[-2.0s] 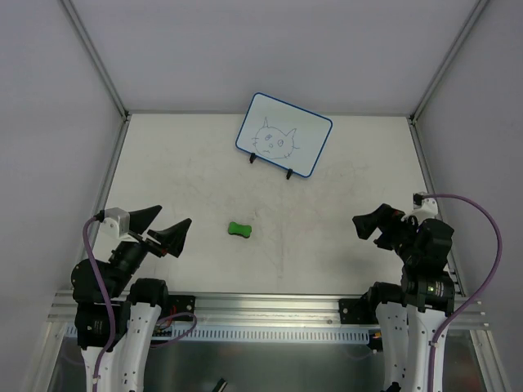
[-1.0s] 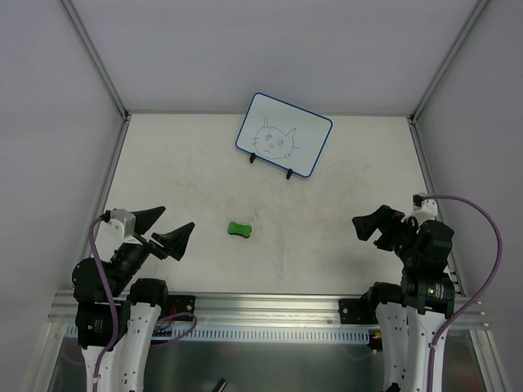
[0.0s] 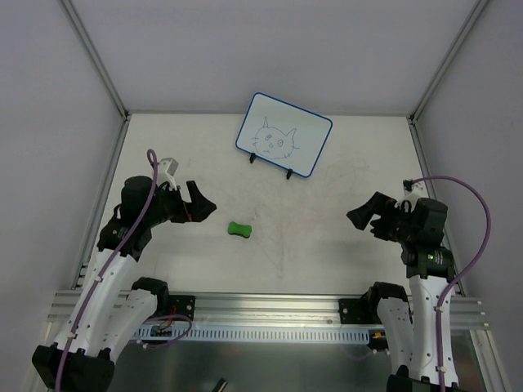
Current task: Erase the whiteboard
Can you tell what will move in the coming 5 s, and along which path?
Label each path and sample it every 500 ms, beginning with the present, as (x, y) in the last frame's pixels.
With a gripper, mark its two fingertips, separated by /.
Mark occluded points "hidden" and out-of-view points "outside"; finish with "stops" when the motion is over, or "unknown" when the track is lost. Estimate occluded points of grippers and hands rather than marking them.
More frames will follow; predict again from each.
green eraser: (239, 230) (239, 230) (239, 230) (239, 230) (239, 230) (239, 230) (239, 230) (239, 230) (239, 226) (247, 209) (249, 188)
robot's left gripper: (191, 204)/(215, 204) (196, 213)/(223, 209) (201, 213)/(227, 213) (211, 216)/(236, 217) (221, 214)/(243, 226) (234, 213)/(246, 236) (240, 220)/(244, 244) (237, 218)/(240, 233) (238, 221)/(239, 228) (245, 204)/(248, 211) (244, 190)/(250, 196)
robot's right gripper: (349, 213)/(371, 221) (344, 184)/(361, 188) (341, 159)/(353, 163) (336, 148)/(344, 153) (333, 144)/(342, 148) (333, 142)/(341, 146) (333, 142)/(340, 147) (334, 140)/(341, 144) (335, 138)/(341, 142) (333, 137)/(339, 142) (331, 130)/(335, 136)

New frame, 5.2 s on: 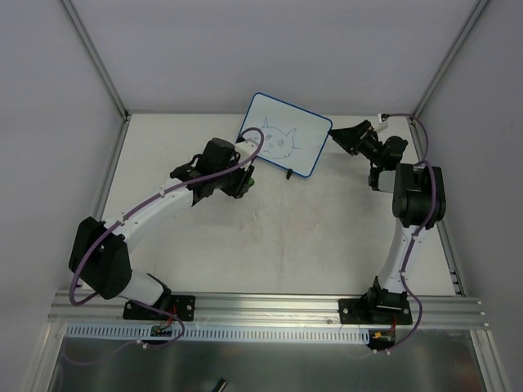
green eraser: (247, 181) (242, 174) (239, 169) (242, 160) (248, 137) (254, 128) (262, 126) (264, 114) (258, 112) (249, 119) (251, 116)
robot's left gripper: (240, 183)/(247, 188) (233, 177)/(241, 181) (229, 174)/(237, 177) (234, 166)/(242, 168) (240, 142)/(248, 143) (247, 131)/(255, 132) (256, 129)/(263, 130) (257, 107)/(264, 108) (246, 118)/(254, 118) stops
robot's right gripper: (330, 131)/(334, 136) (324, 128)/(328, 133) (318, 128)/(320, 129) (319, 129)/(319, 129) (320, 132)/(320, 132) (320, 133)/(320, 133) (320, 133)/(320, 133) (319, 133)/(319, 133) (318, 133)/(318, 133) (314, 136)/(314, 136) (310, 141)/(310, 141)

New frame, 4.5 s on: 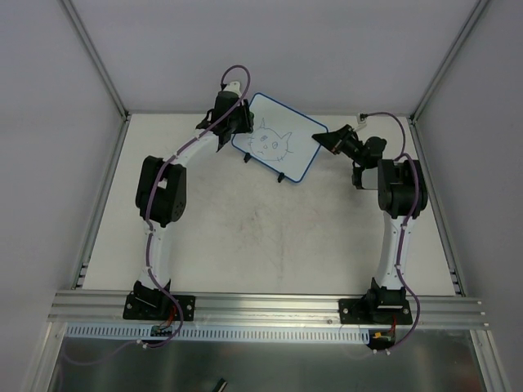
green eraser: (249, 119) (251, 116) (253, 115) (255, 119) (264, 121) (283, 125) (276, 123) (254, 121) (256, 123) (274, 123) (268, 125)
robot's left gripper: (244, 123)/(251, 122) (245, 121)/(252, 121) (248, 117)/(254, 116) (249, 122)/(256, 120) (258, 122)/(265, 122) (284, 128)/(291, 129) (271, 123)/(278, 123) (246, 125)/(253, 123) (247, 125)/(254, 124) (276, 125)/(283, 126) (268, 124)/(275, 124)
robot's right gripper: (313, 136)/(313, 136) (310, 141)/(310, 141) (308, 144)/(308, 144) stops

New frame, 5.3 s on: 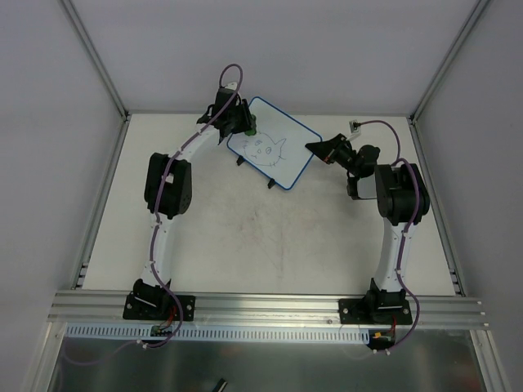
green eraser: (251, 126) (251, 126) (283, 128) (271, 128) (250, 130) (263, 133) (285, 140) (272, 142) (252, 144) (256, 145) (276, 147)
robot's left gripper: (249, 127)/(255, 125) (250, 127)/(256, 125) (281, 129)/(288, 129) (264, 130)/(271, 129) (247, 132)/(253, 128) (265, 134)/(271, 133) (282, 140)/(289, 142) (274, 142)/(281, 142) (247, 146)/(253, 143) (243, 147)/(248, 143) (267, 144)/(273, 144)

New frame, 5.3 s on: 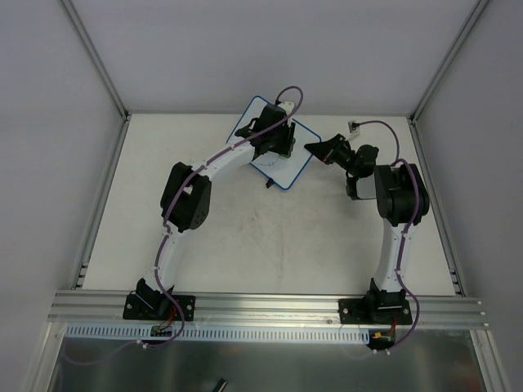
green eraser: (288, 148) (274, 147) (257, 147) (252, 150) (251, 152) (270, 155) (277, 156) (273, 156) (254, 155) (253, 157) (262, 160)
robot's left gripper: (285, 147)/(292, 149) (278, 146)/(285, 146) (254, 149)/(260, 146) (250, 156)/(255, 151) (250, 156)/(255, 151) (261, 154)/(268, 153) (281, 158)/(288, 159) (270, 157)/(277, 156) (252, 157)/(257, 154) (251, 160)/(257, 157) (258, 167)/(265, 166)

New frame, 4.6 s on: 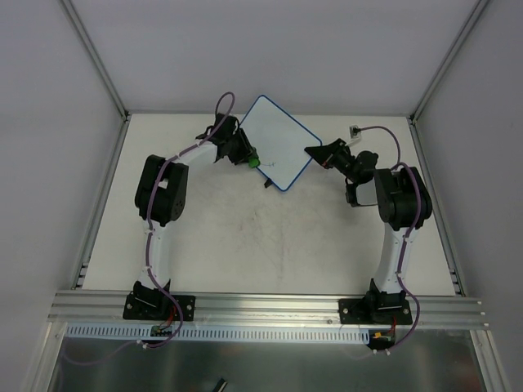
green eraser: (253, 158) (264, 160) (275, 163) (281, 164) (273, 161) (266, 162) (261, 165) (257, 164) (253, 152) (250, 145) (249, 145)
robot's left gripper: (251, 161)/(257, 157) (262, 168)/(269, 168) (275, 166)/(282, 167) (280, 164)/(287, 166) (269, 163)/(275, 160) (268, 163)/(272, 159) (260, 170)/(264, 165) (259, 168)/(262, 163) (252, 154)/(256, 149) (250, 147)/(253, 142) (254, 150)/(257, 145)

